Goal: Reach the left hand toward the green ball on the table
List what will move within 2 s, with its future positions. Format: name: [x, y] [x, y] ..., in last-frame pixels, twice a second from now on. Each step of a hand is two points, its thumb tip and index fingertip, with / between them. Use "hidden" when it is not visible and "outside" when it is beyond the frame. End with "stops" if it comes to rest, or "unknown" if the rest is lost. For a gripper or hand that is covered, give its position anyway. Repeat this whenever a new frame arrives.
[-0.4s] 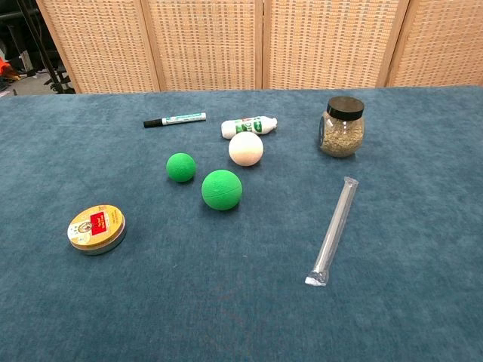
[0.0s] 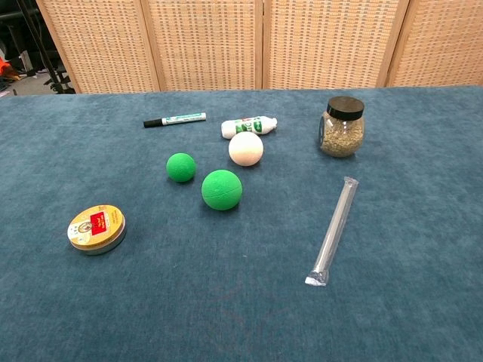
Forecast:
left robot hand: outside outside outside [106, 179]/[160, 157] [168, 197]/[205, 176]

